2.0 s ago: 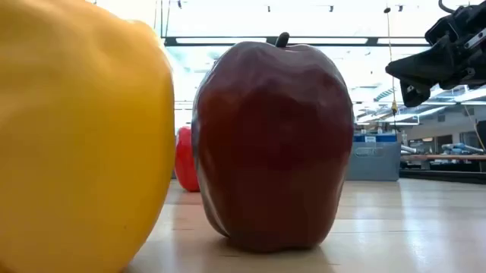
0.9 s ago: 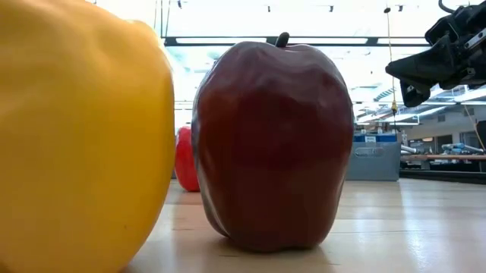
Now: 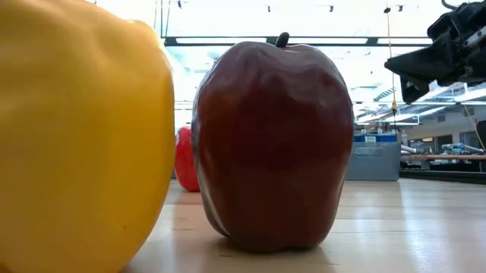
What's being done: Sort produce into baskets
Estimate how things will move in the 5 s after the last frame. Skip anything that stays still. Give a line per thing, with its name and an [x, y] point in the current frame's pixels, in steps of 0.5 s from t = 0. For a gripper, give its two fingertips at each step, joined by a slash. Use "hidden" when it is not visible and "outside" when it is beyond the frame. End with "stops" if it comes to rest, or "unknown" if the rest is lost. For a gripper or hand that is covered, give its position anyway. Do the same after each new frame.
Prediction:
red bell pepper: hidden hidden hidden hidden hidden hidden hidden [336, 46] [338, 33] [336, 65] [344, 109]
robot's left gripper: [131, 51]/[131, 50] [116, 5]/[115, 4] [159, 52]/[160, 43] [236, 78]/[254, 50] [290, 124]/[317, 108] [281, 155]/[310, 149] [301, 157]/[317, 146] [325, 57]/[329, 34] [328, 45]/[333, 19] [311, 70]/[322, 34] [241, 112]/[249, 95]
robot's right gripper: [386, 62]/[383, 65] [384, 34]/[383, 39] [363, 40]/[364, 49] [342, 29]/[350, 53] [355, 30]/[365, 59] [355, 37]/[363, 64] [354, 54]/[357, 78] [349, 30]/[344, 64] [344, 22]/[337, 60] [333, 57]/[337, 74] [357, 126]/[371, 129]

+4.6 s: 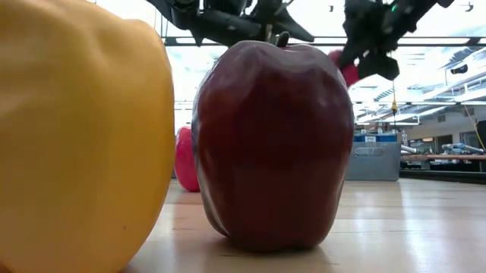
red bell pepper: [336, 71] [347, 118] [358, 165] stops
red bell pepper: [200, 158] [200, 158] [200, 158] [200, 158] [200, 158] [210, 138] [237, 90] [263, 42] [272, 37] [277, 43] hidden
robot's left gripper: [299, 76]/[311, 42] [237, 112]/[244, 95] [231, 94]/[232, 74] [188, 105]/[178, 86] [198, 132]/[193, 121] [199, 172]/[193, 172] [237, 110]/[244, 98] [268, 61]/[273, 33] [274, 55]/[278, 27] [272, 71]/[283, 41] [220, 106]/[238, 83]
robot's right gripper: [335, 75]/[344, 87] [358, 135]/[372, 137] [347, 141]/[368, 144] [335, 112]/[352, 121] [324, 99]/[336, 113] [322, 97]/[335, 112] [298, 37]/[304, 73] [292, 3]/[286, 42] [284, 8]/[274, 51] [278, 17]/[272, 51] [308, 96]/[320, 105]

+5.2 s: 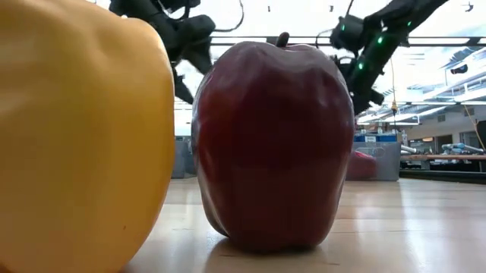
red bell pepper: hidden hidden hidden hidden hidden hidden hidden hidden hidden [449, 81] [385, 103]
robot's left gripper: [195, 106]/[216, 88] [143, 119]/[163, 109] [130, 120]/[147, 110] [212, 93]/[220, 69] [245, 92]/[257, 59] [246, 79]/[252, 43] [231, 78]/[226, 37] [229, 80]/[225, 39] [244, 70]/[250, 27] [271, 51]/[287, 11] [257, 73]/[278, 40]
robot's right gripper: [327, 122]/[342, 124] [338, 139]/[357, 140] [323, 106]/[340, 118] [341, 60]/[349, 88] outside outside outside outside outside [409, 77]/[419, 87] [369, 104]/[383, 104]

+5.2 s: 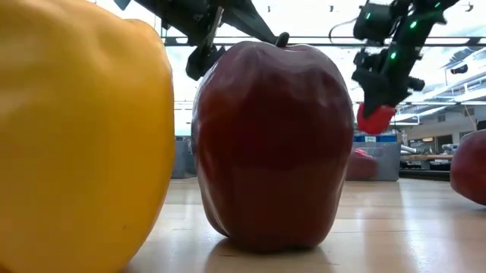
red bell pepper: [375, 118] [374, 142] [371, 160] stops
robot's left gripper: [253, 79]/[275, 46] [247, 87]/[269, 54] [242, 94]/[262, 65] [244, 92]/[261, 62] [248, 84]/[265, 45] [250, 81]/[267, 41] [251, 80]/[268, 39] [251, 80]/[267, 40] [252, 82]/[268, 45] [252, 83]/[267, 47] [239, 84]/[257, 50]
robot's right gripper: [365, 120]/[379, 119] [358, 135]/[377, 134] [370, 97]/[388, 106] [422, 67]/[431, 95] outside outside outside outside outside outside outside

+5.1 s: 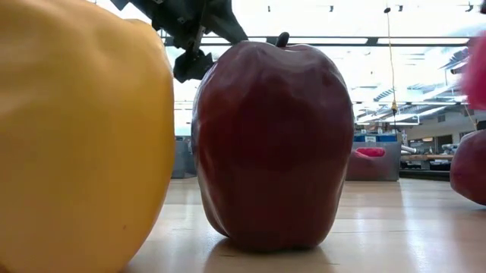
red bell pepper: [484, 71] [377, 79] [365, 133] [364, 136] stops
robot's left gripper: [235, 86]/[252, 54] [232, 94]/[250, 66] [228, 101]/[250, 79] [241, 91]/[253, 65] [251, 82]/[247, 56] [268, 106]/[269, 86] [272, 150]/[279, 147] [275, 144]/[281, 140] [233, 101]/[242, 94] [201, 96]/[211, 90] [184, 110]/[193, 107]
robot's right gripper: outside [370, 78]/[385, 78] [359, 133]/[371, 129] [351, 134]/[364, 131] [337, 87]/[353, 93] [339, 47]/[355, 65] [340, 34]/[357, 56] [337, 37]/[352, 56] [314, 30]/[326, 51] [279, 41]/[290, 60] [271, 46]/[285, 65]

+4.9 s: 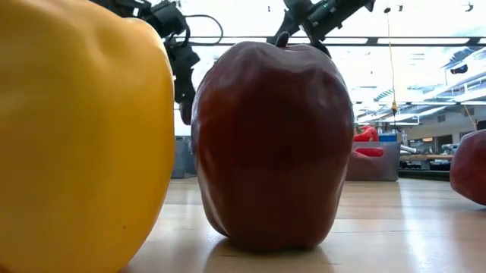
red apple: [484, 167] [484, 167] [484, 167] [484, 167] [484, 167] [484, 167] [484, 167] [472, 155] [450, 136] [381, 84] [321, 39]
robot's left gripper: [188, 105]/[197, 102] [173, 136]/[186, 135] [172, 131]/[190, 130] [231, 89]/[243, 73] [239, 66]/[255, 41] [256, 35]/outside [260, 40]/outside [277, 55]/outside [283, 48]/outside [294, 39]/outside [298, 49]/[323, 12]
robot's right gripper: [270, 45]/[284, 64] [275, 60]/[293, 79] [305, 56]/[320, 81] [429, 36]/[393, 82] outside/[449, 112] outside/[482, 124] outside outside/[468, 153] outside/[450, 173] [336, 59]/[328, 82] [319, 38]/[310, 62]

